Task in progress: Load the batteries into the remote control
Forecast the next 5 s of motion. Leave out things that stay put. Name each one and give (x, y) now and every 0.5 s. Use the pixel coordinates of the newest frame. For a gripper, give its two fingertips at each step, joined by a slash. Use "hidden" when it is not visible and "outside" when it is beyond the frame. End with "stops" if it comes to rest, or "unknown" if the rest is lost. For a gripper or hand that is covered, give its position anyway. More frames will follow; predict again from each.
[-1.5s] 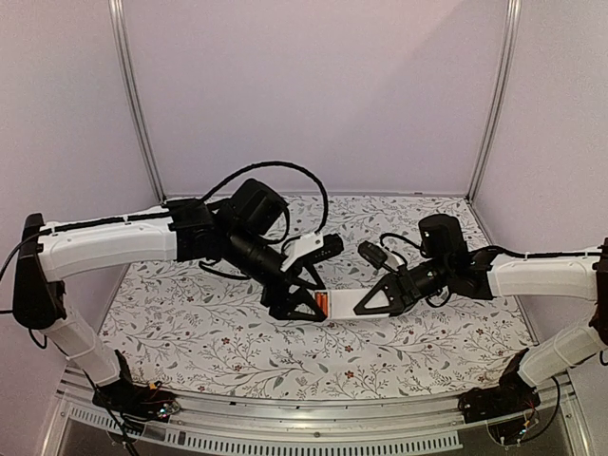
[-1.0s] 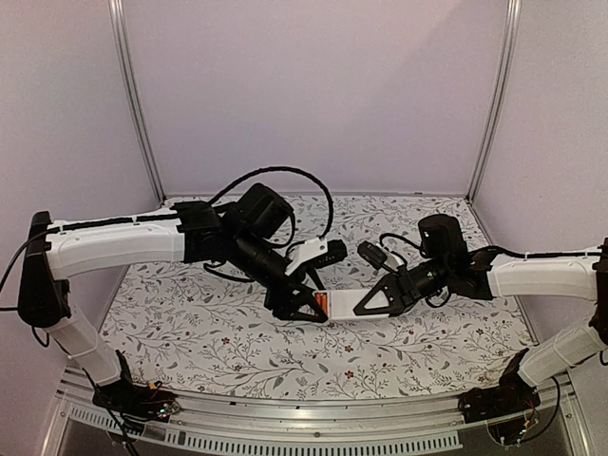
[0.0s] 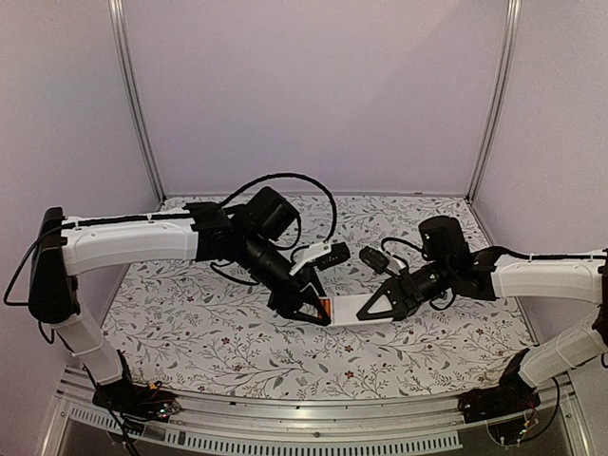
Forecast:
white remote control: (354, 310) (356, 308) (357, 305) (357, 302) (356, 298) (354, 295) (353, 295) (353, 295) (357, 293) stops
orange battery: (322, 311) (323, 308) (325, 305) (325, 302) (323, 298) (321, 295) (319, 295) (320, 295) (324, 292) stops
orange battery: (328, 311) (329, 308) (331, 305) (330, 302) (330, 298) (328, 295) (326, 295) (327, 295) (330, 292) stops
robot's left gripper: (328, 308)/(328, 322) (332, 308)/(334, 319) (335, 312)/(336, 321) (335, 311)/(336, 312) (334, 301)/(336, 308) (331, 299)/(333, 306) (331, 290)/(332, 296) (324, 293)/(326, 295) (321, 290)/(324, 294) (324, 292)/(327, 296) (329, 299)/(330, 300)
robot's right gripper: (359, 317)/(359, 319) (362, 316)/(362, 318) (363, 314)/(363, 316) (365, 309)/(364, 311) (363, 307)/(362, 309) (362, 305)/(361, 307) (360, 305)/(359, 306) (360, 305)/(359, 305) (364, 302)/(363, 302) stops

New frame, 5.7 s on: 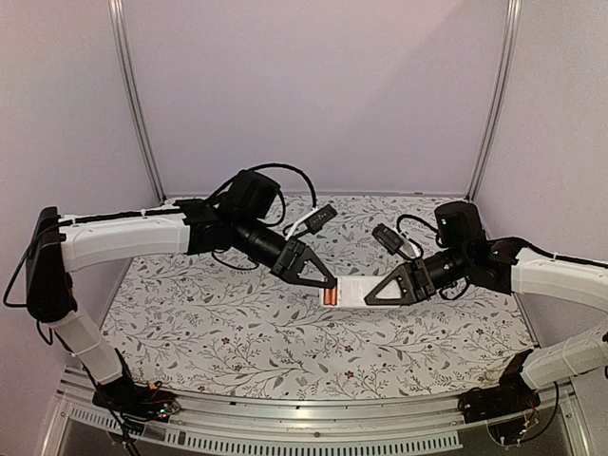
white remote control: (360, 292) (365, 284) (366, 301) (363, 317) (358, 320) (359, 321) (360, 322) (361, 322) (361, 322) (362, 322) (353, 322)
orange battery: (328, 292) (334, 282) (337, 301) (337, 320) (334, 323) (335, 323) (336, 323) (337, 323) (337, 323) (337, 323) (328, 321)
orange battery: (333, 292) (339, 283) (343, 301) (341, 319) (338, 322) (339, 323) (341, 323) (343, 323) (343, 323) (343, 323) (333, 321)
white battery cover: (313, 288) (313, 288) (313, 288) (313, 288) (313, 288) (313, 288) (313, 288) (313, 288) (313, 288) (311, 298) (300, 308)
robot's left gripper: (333, 283)/(334, 283) (300, 239)/(316, 251) (287, 241)/(301, 270) (285, 241)/(300, 272) (280, 233)/(298, 261) (289, 240)/(300, 271) (307, 254)/(307, 283) (315, 273)/(311, 297) (312, 283)/(309, 298) (306, 293)/(305, 307) (293, 300)/(296, 316)
robot's right gripper: (367, 301)/(367, 302) (372, 291)/(372, 292) (370, 308)/(372, 310) (364, 320)/(367, 322) (358, 322)/(365, 326) (360, 319)/(378, 326) (361, 313)/(386, 320) (367, 312)/(394, 318) (370, 315)/(396, 321) (370, 318)/(394, 325) (361, 324)/(382, 330)

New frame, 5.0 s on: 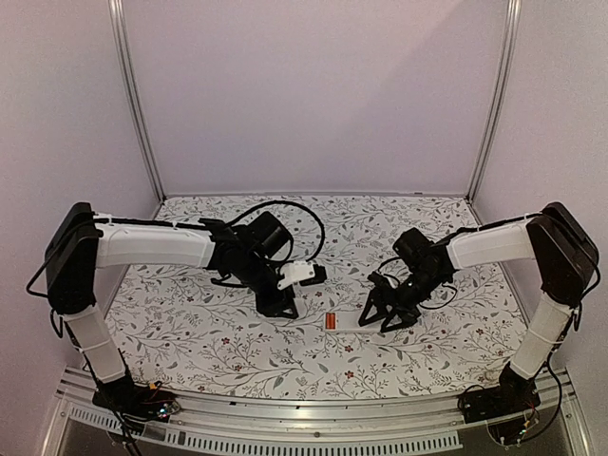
white remote control: (352, 322) (341, 319) (336, 318) stops
white battery cover: (300, 308) (310, 312) (315, 315) (316, 318) (316, 318) (316, 319) (316, 321) (315, 321) stops
robot's left gripper: (293, 300)/(296, 316) (299, 303)/(303, 319) (308, 309)/(312, 324) (309, 312)/(312, 327) (309, 313)/(312, 328) (309, 313)/(312, 328) (310, 312)/(314, 332) (308, 306)/(313, 328) (302, 308)/(309, 337) (309, 307)/(314, 335) (311, 315)/(313, 339)
robot's right gripper: (361, 324)/(382, 330) (348, 316)/(366, 322) (349, 316)/(365, 322) stops

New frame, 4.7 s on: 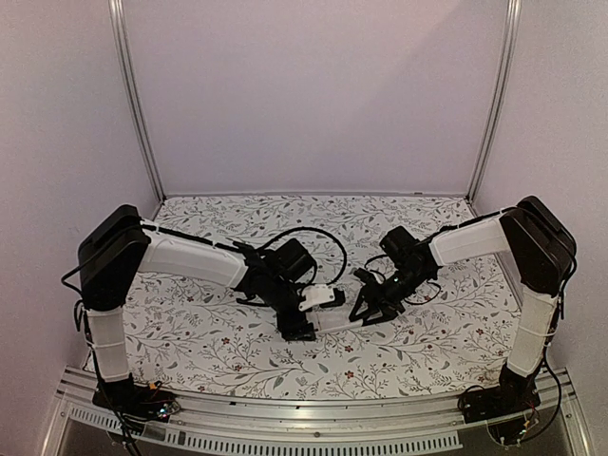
robot's left gripper: (310, 313)/(314, 340) (311, 315)/(313, 336) (309, 307)/(315, 340) (281, 265)/(306, 292) (278, 300)/(294, 303) (294, 313)/(304, 312) (300, 317)/(307, 317) (304, 318)/(310, 318) (308, 314)/(313, 314) (303, 320)/(309, 320) (302, 326)/(310, 326)
robot's right gripper: (351, 320)/(362, 324) (351, 320)/(362, 325) (351, 321)/(361, 326) (358, 311)/(374, 319) (362, 311)/(373, 317) (359, 315)/(369, 320) (358, 317)/(366, 321) (356, 320)/(363, 324) (357, 322)/(363, 325) (358, 323)/(363, 326) (356, 328)/(361, 331)

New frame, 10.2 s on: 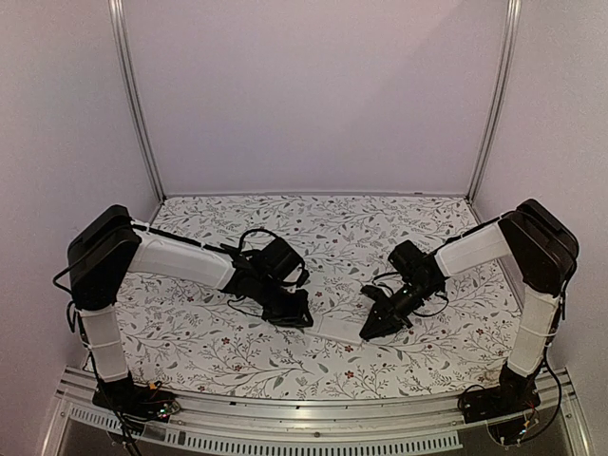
robot's left gripper: (307, 327)/(313, 327) (306, 328)/(316, 327) (295, 329)/(308, 329) (298, 328)/(308, 328) (305, 328)/(310, 328) (305, 328)/(310, 328) (306, 330)/(311, 330) (302, 331)/(315, 331) (305, 330)/(315, 330) (311, 327)/(319, 327) (290, 318)/(295, 318)
robot's right gripper: (362, 335)/(365, 337) (362, 333)/(365, 335) (360, 321)/(369, 327) (361, 323)/(368, 327) (361, 325)/(365, 327) (361, 325)/(364, 326) (360, 323)/(364, 325) (362, 310)/(375, 317) (367, 316)/(377, 320) (365, 318)/(372, 321) (364, 319)/(371, 322)

